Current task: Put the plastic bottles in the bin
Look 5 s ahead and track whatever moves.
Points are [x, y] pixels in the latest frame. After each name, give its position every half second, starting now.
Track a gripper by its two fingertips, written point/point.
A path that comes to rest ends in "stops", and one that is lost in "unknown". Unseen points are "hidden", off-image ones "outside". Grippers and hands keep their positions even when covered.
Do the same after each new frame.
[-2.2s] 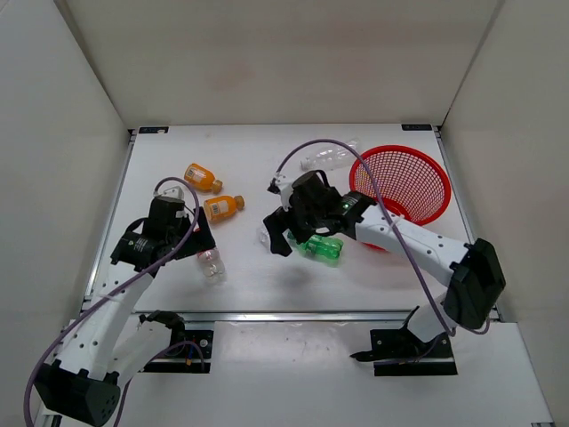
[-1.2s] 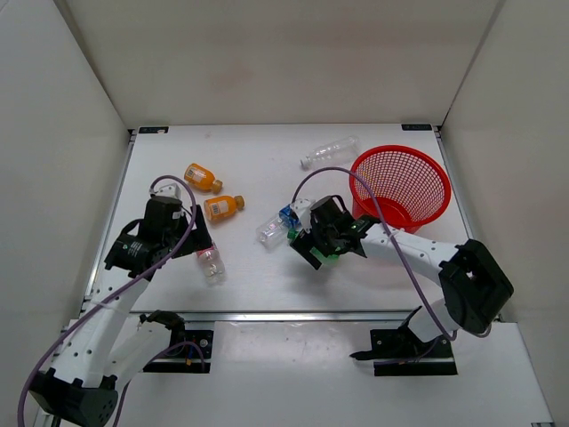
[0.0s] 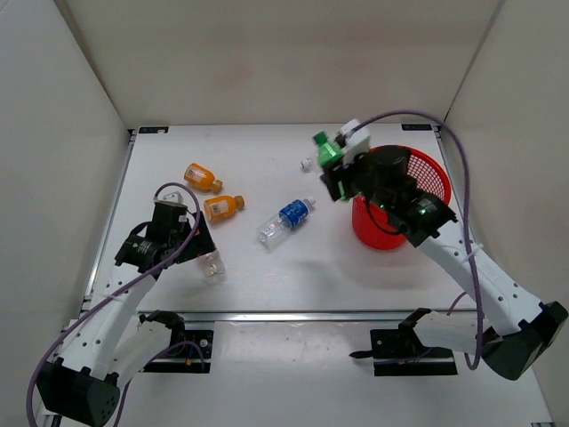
green plastic bottle: [336, 166] [380, 195] [381, 212] stops
clear bottle with red cap: [208, 255] [208, 255] [208, 255] [208, 255] [207, 254] hidden [361, 150] [403, 191] hidden hidden [399, 208]
robot's left gripper: [183, 255]/[212, 245] [186, 259]/[215, 249] [190, 264]/[218, 253] [193, 260]/[219, 247] [200, 266]/[216, 256] [233, 216]/[253, 210] [365, 155]/[385, 160] [377, 169]/[403, 178] [255, 201]/[285, 205] [179, 261]/[209, 252] [180, 274]/[210, 266]
robot's right gripper: [324, 176]/[342, 163] [377, 184]/[411, 180] [464, 181]/[505, 198] [472, 216]/[508, 239] [467, 213]/[503, 236] [455, 235]/[488, 259] [459, 234]/[492, 260] [452, 233]/[486, 257] [426, 198]/[466, 211] [287, 193]/[321, 187] [278, 203]/[308, 210]

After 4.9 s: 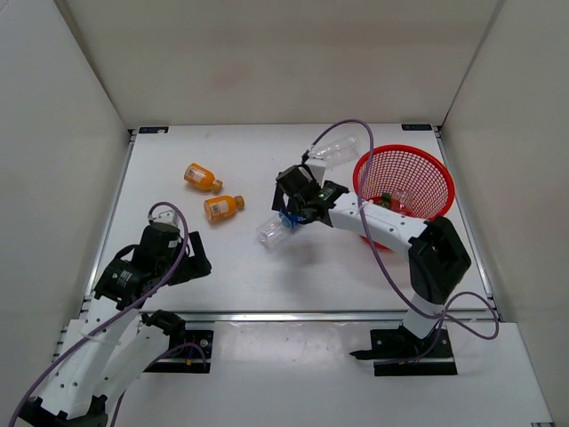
clear bottle with blue label: [284, 222] [284, 222] hidden [316, 153] [395, 178] [392, 188] [390, 198] stops
orange bottle with barcode label: [223, 207] [223, 207] [223, 207] [223, 207] [223, 207] [223, 207] [223, 207] [225, 210] [226, 209] [286, 170] [402, 141]
robot's left gripper: [179, 273]/[210, 265] [178, 275]/[209, 268] [178, 273]/[208, 266] [183, 264]/[213, 256] [193, 252]/[222, 245] [196, 231]/[225, 227] [209, 187]/[235, 188] [213, 205]/[238, 208] [218, 218]/[237, 218] [283, 173]/[302, 176] [389, 155]/[408, 162]
robot's right gripper: [280, 202]/[312, 208] [276, 210]/[305, 218] [283, 212]/[297, 215] [311, 130]/[331, 130] [385, 167]/[416, 168] [439, 160]/[477, 174] [460, 205]/[495, 226] [465, 206]/[500, 229] [476, 208]/[512, 233] [481, 212]/[520, 239] [473, 210]/[512, 234]

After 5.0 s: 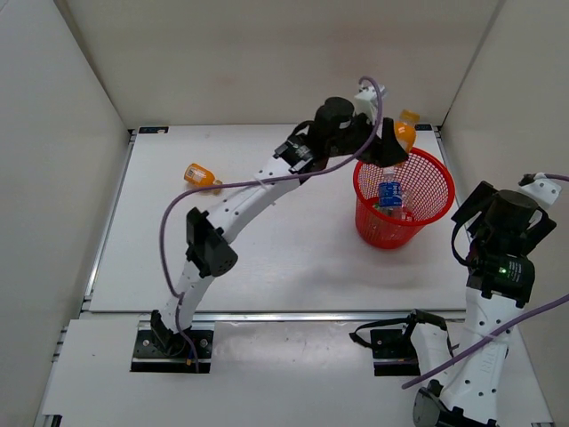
orange bottle with barcode label: [402, 139] [411, 213] hidden hidden hidden hidden hidden [412, 214] stops
orange juice bottle: [202, 178] [202, 178] [202, 178] [202, 178] [202, 178] [202, 179] [225, 174] [299, 149] [395, 180] [376, 193] [373, 195]
robot's left gripper: [389, 149]/[407, 156] [344, 166]/[370, 176] [196, 213]/[225, 205] [172, 225]/[197, 208] [186, 193]/[205, 174] [188, 188]/[204, 169] [197, 192]/[210, 179] [292, 142]/[311, 138] [389, 169]/[409, 174] [341, 159]/[370, 165] [181, 207]/[210, 196]
robot's right gripper: [473, 210]/[513, 235] [441, 194]/[481, 208] [330, 167]/[365, 157] [278, 199]/[302, 184] [281, 195]/[306, 180] [285, 186]/[310, 173] [282, 186]/[308, 172] [368, 164]/[405, 163] [453, 196]/[493, 215] [410, 172]/[451, 178] [293, 128]/[326, 126]

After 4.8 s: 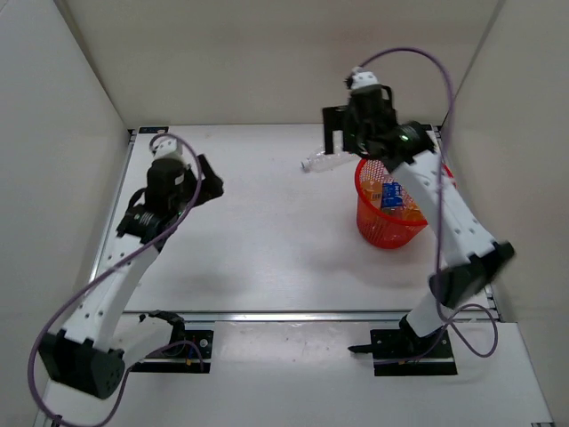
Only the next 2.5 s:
clear bottle with blue label: [391, 200] [391, 200] [395, 195] [407, 179] [423, 172] [423, 172]
orange bottle with barcode label: [413, 213] [413, 213] [417, 208] [430, 193] [437, 190] [437, 190]
orange juice bottle: [373, 195] hidden hidden [391, 175] [405, 174] hidden
clear unlabelled bottle: [331, 155] [331, 155] [330, 154] [328, 152] [328, 154] [352, 94]
red mesh bin: [404, 195] [404, 195] [408, 190] [417, 174] [434, 167] [434, 167]
robot's left gripper: [194, 189]/[222, 180] [174, 220]/[204, 211] [184, 228]/[214, 223] [187, 230]/[217, 226] stops
robot's right gripper: [328, 142]/[365, 137] [307, 148]/[335, 156] [315, 143]/[339, 156] [328, 147]/[349, 162] [328, 147]/[342, 154] [343, 79]/[362, 83]

